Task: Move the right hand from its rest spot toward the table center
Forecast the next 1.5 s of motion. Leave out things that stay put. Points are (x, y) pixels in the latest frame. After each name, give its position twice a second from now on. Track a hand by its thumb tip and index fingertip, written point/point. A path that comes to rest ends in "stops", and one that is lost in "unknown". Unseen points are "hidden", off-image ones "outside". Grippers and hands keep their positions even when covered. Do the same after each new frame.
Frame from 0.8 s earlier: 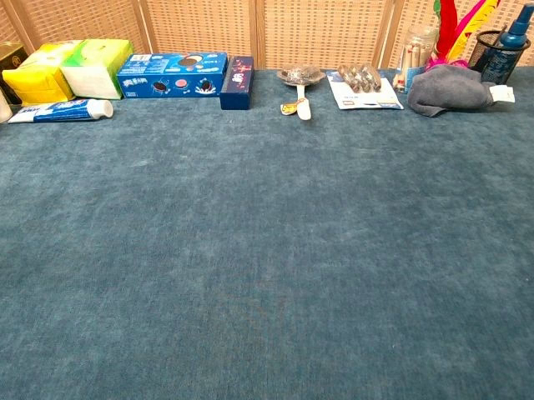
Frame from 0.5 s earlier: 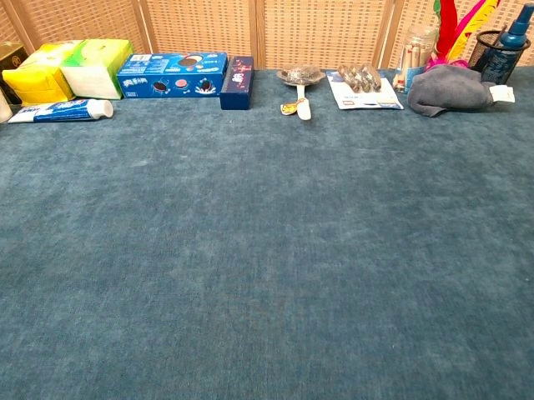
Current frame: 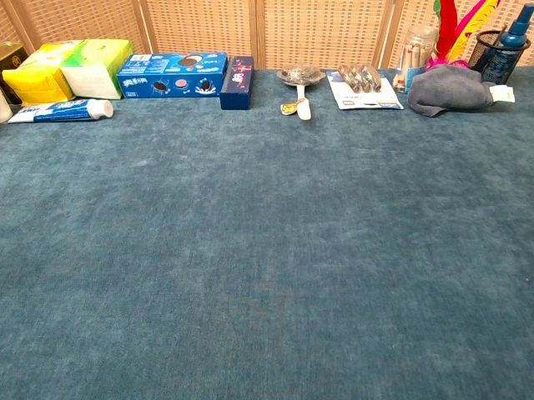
right robot hand: outside (483, 141)/(484, 70) (432, 170)/(409, 107) (371, 184)/(342, 118)

